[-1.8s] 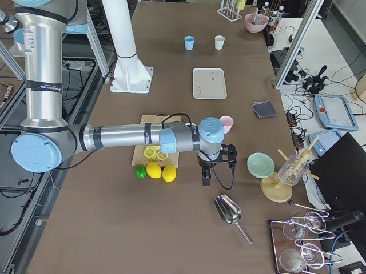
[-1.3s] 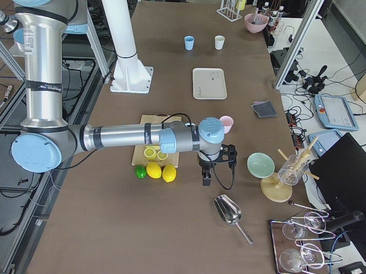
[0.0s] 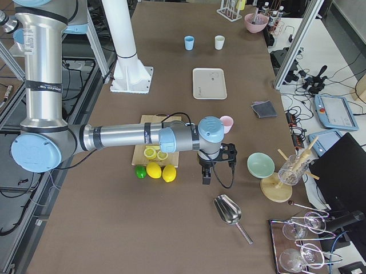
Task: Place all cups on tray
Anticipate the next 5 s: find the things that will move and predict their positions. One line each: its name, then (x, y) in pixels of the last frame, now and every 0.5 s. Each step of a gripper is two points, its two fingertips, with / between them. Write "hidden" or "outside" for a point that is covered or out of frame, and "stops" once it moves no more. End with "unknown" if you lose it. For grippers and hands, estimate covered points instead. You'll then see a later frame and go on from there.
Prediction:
robot's left gripper: outside outside outside outside (203, 7)/(204, 11) (197, 19)/(196, 23) (192, 29)/(191, 33) (193, 33)/(193, 37) (191, 35)/(190, 39) (189, 39)/(189, 41) (189, 40)/(189, 40)

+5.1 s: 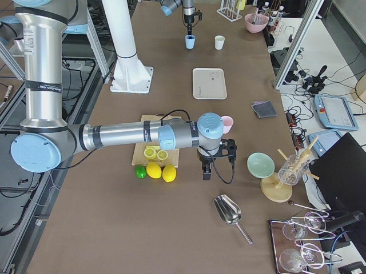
blue cup: (190, 42) (195, 40) (200, 44) (202, 50) (202, 55) (201, 59) (201, 62) (201, 63) (201, 65) (202, 67) (202, 69)
robot's left gripper: (189, 39)/(189, 39) (193, 37)/(193, 37) (199, 42)/(199, 42) (200, 50)/(200, 50) (200, 55)/(200, 56) (199, 58)/(199, 59) (199, 59)/(199, 59) (199, 61)/(199, 61) (200, 64)/(200, 64) stops
robot's right gripper: (205, 157)/(206, 176) (206, 148)/(207, 167) (211, 128)/(212, 145) (208, 119)/(209, 134) (200, 125)/(201, 140) (196, 125)/(197, 139) (192, 127)/(193, 141) (189, 129)/(190, 143) stops

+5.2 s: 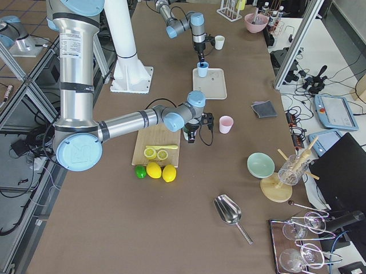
green cup: (189, 132) (190, 130) (195, 120) (201, 104) (204, 89) (204, 83) (204, 84) stops
robot's left gripper: (201, 66)/(201, 66) (200, 64)/(202, 68) (200, 60)/(202, 66) (209, 47)/(209, 53) (224, 29)/(223, 36) (231, 24)/(229, 31) (228, 30)/(227, 36) (224, 33)/(222, 39) (221, 33)/(219, 39) (217, 38)/(216, 42) (217, 41)/(217, 41)
robot's right gripper: (189, 132)/(190, 143) (191, 133)/(191, 134) (196, 125)/(196, 125) (202, 109)/(202, 109) (204, 91)/(204, 91) (205, 84)/(205, 85) (203, 87)/(203, 88) (203, 88)/(203, 88) (204, 88)/(204, 88) (204, 88)/(205, 88) (205, 82)/(205, 86)

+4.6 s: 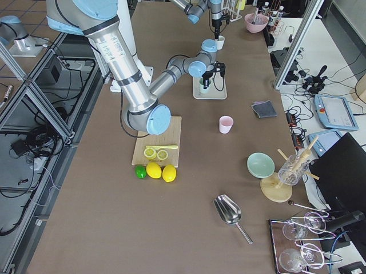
white cup: (220, 42) (220, 41) (220, 42) (219, 51) (219, 59) (218, 66) (215, 69) (214, 69) (214, 70) hidden hidden
pink cup: (226, 124) (226, 124) (226, 124) (226, 124) (226, 124) (226, 124) (226, 124) (226, 124) (226, 124) (224, 114) (222, 101)
robot's left gripper: (217, 39)/(216, 43) (217, 40)/(217, 40) (221, 37)/(221, 37) (223, 47)/(223, 47) (220, 59)/(220, 59) (215, 65)/(215, 65) (213, 67)/(213, 67) (213, 66)/(214, 68) (217, 57)/(218, 64) (220, 51)/(222, 58) (223, 40)/(223, 46)
robot's right gripper: (205, 87)/(205, 88) (205, 80)/(205, 86) (208, 76)/(207, 88) (216, 92)/(216, 104) (226, 107)/(228, 120) (228, 117)/(230, 130) (226, 118)/(228, 131) (227, 123)/(229, 135) (225, 127)/(226, 134) (225, 125)/(225, 125) (226, 106)/(226, 106)

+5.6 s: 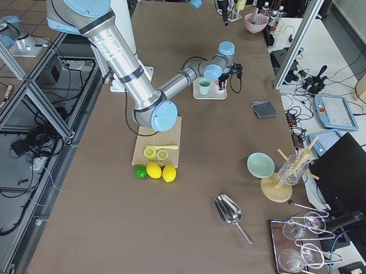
robot's left gripper: (225, 21)/(224, 28) (227, 16)/(227, 22) (227, 16)/(227, 22) (227, 15)/(228, 21) (226, 12)/(226, 19) (221, 2)/(220, 8) outside outside stops
robot's right gripper: (220, 89)/(220, 90) (217, 90)/(217, 91) (215, 86)/(216, 90) (228, 82)/(230, 93) (236, 93)/(238, 106) (238, 119)/(241, 134) (219, 149)/(221, 167) (210, 162)/(210, 181) (210, 166)/(208, 186) stops

